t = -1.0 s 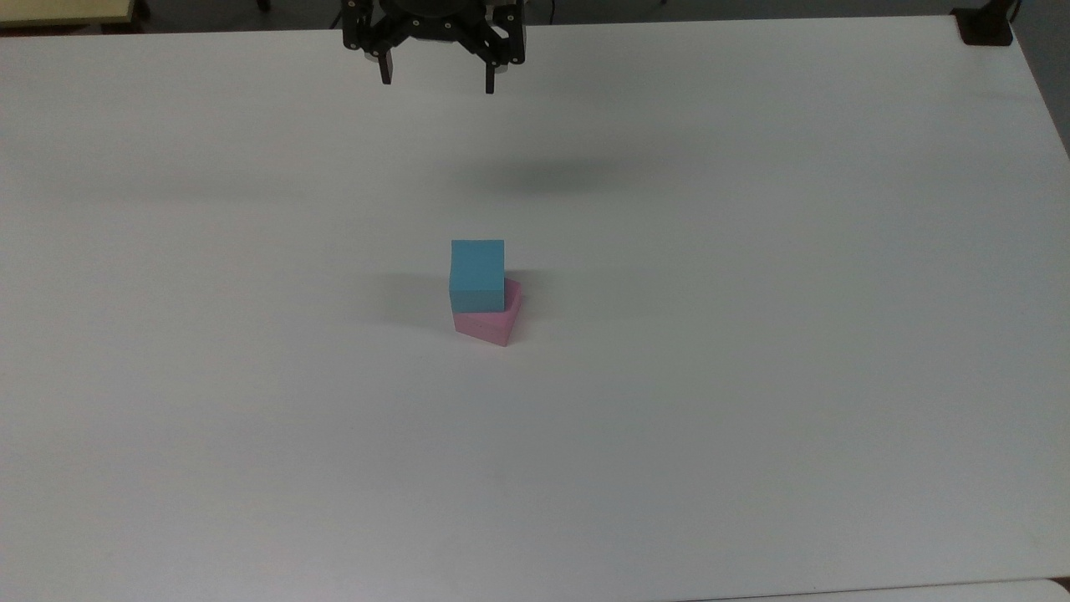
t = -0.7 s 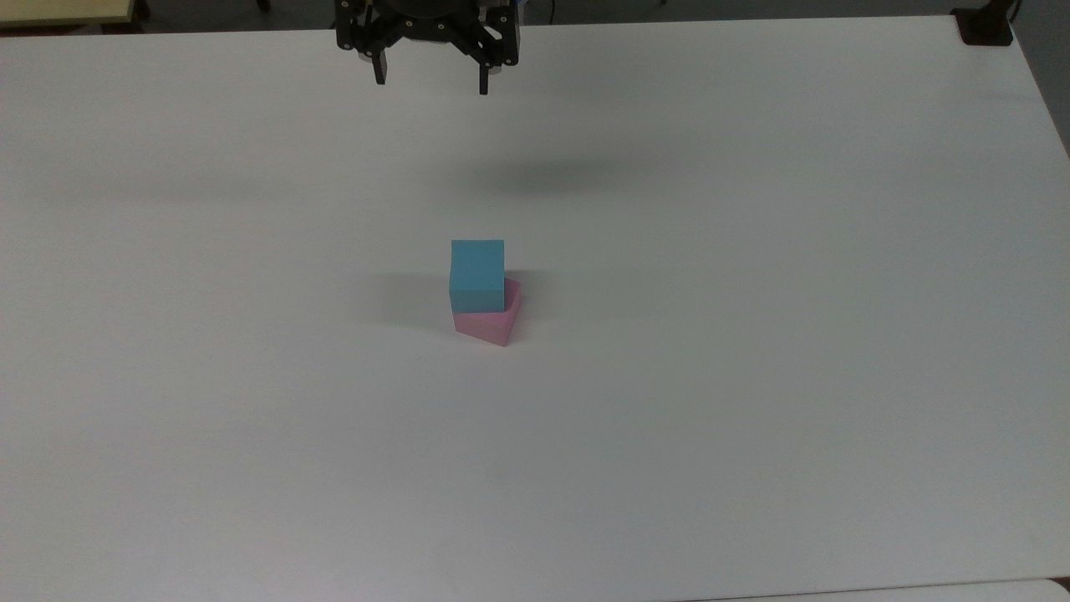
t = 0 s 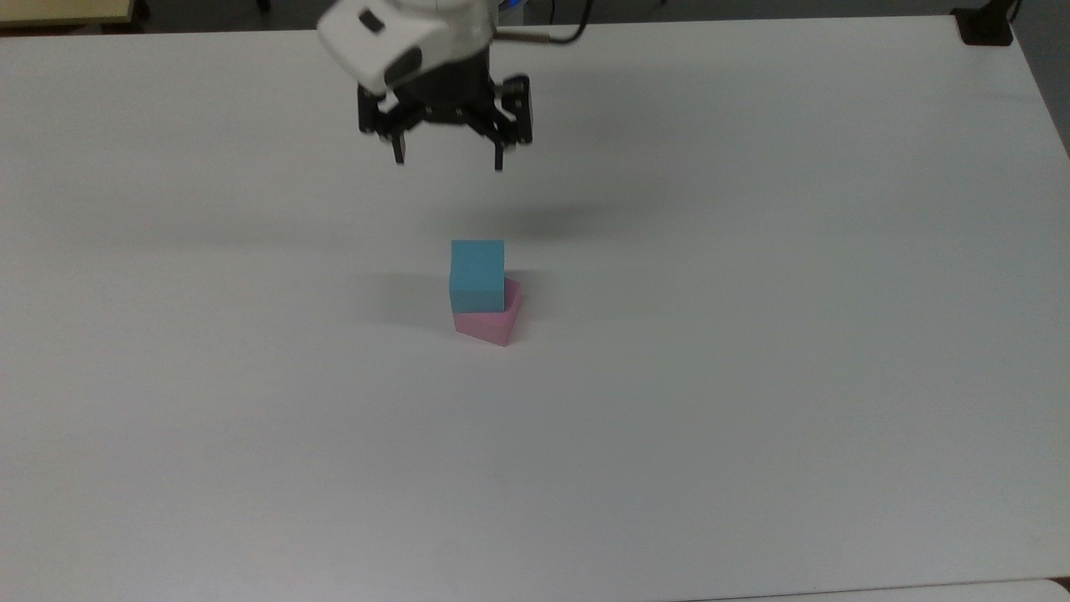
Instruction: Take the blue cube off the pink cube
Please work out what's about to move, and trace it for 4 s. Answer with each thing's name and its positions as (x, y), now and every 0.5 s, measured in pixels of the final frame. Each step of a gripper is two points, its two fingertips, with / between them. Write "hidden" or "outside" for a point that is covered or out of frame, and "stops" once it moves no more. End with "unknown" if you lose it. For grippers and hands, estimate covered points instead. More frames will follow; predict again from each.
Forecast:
blue cube: (476, 276) (476, 276) (476, 276) (476, 276) (483, 276) (519, 274) (644, 259) (659, 258) (662, 258)
black robot gripper: (400, 162)/(498, 169) (442, 250)/(531, 252) (445, 267)/(532, 267) (442, 269)/(529, 269) (453, 272)/(517, 274) (492, 268)/(547, 267) (619, 253)/(675, 244) (623, 254)/(697, 247) (493, 188)/(585, 192)

